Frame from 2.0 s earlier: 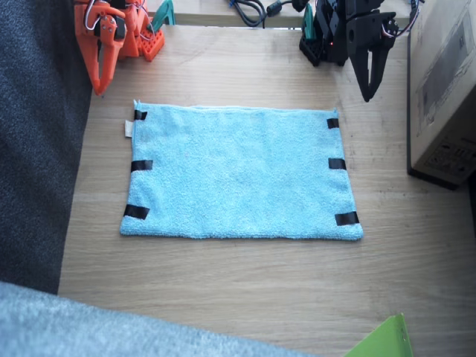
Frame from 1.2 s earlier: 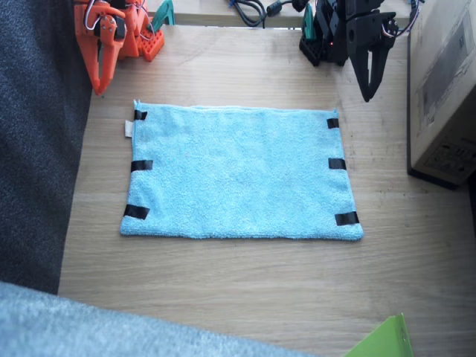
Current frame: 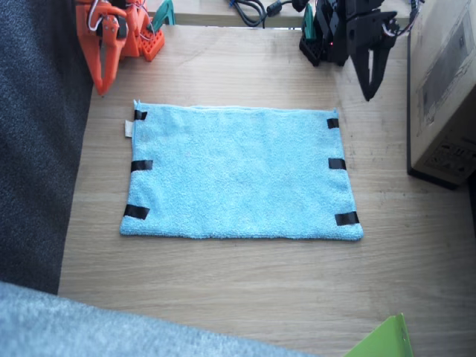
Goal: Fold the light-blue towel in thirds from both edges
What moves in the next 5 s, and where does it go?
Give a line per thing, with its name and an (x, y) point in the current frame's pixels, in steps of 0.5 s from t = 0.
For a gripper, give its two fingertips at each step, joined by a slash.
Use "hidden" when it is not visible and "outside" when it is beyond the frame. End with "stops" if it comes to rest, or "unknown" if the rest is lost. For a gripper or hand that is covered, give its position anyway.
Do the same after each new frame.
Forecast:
left gripper: (100, 94)/(103, 94) (90, 118)/(94, 117) (118, 148)/(136, 145) (123, 151)/(144, 147) (127, 154)/(150, 149) (127, 154)/(150, 149) (127, 155)/(150, 149) (129, 155)/(146, 150) (132, 155)/(142, 152) (136, 153)/(142, 151) (149, 143)/(154, 139)
right gripper: (367, 100)/(370, 100) (385, 122)/(388, 120) (359, 139)/(374, 138) (356, 136)/(371, 136) (351, 134)/(367, 135) (341, 141)/(357, 142) (332, 147)/(347, 149) (330, 148)/(343, 149) (330, 148)/(340, 147) stops

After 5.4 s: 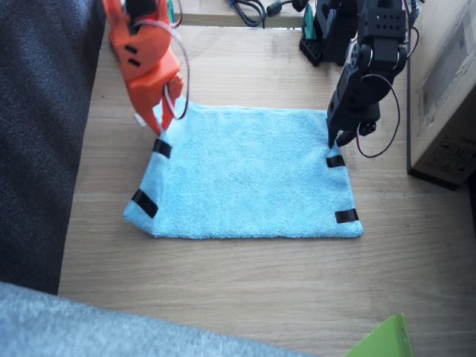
light-blue towel: (246, 173) (260, 173) (265, 173) (265, 172) (265, 171) (261, 171) (252, 171) (242, 172) (239, 172) stops
left gripper: (159, 135)/(164, 130) (190, 138)/(195, 133) (213, 146)/(218, 139) (178, 152)/(194, 141) (145, 155)/(161, 145) (122, 150)/(133, 144) (114, 140)/(122, 135) (105, 129)/(110, 126) (106, 123)/(110, 120) (113, 119)/(116, 116) (107, 110)/(110, 107)
right gripper: (330, 148)/(338, 146) (330, 148)/(338, 146) (330, 147)/(338, 145) (330, 142)/(337, 140) (327, 135)/(335, 134) (315, 129)/(322, 129) (291, 129)/(297, 130) (267, 129)/(273, 131) (295, 120)/(300, 121) (359, 105)/(364, 104) (378, 100)/(382, 97)

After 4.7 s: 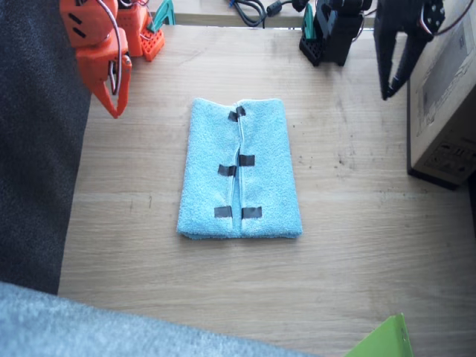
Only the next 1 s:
left gripper: (115, 118)/(119, 115) (101, 105)/(104, 103) (97, 98)/(100, 97)
right gripper: (385, 100)/(389, 97) (373, 100)/(377, 97) (361, 100)/(364, 98)

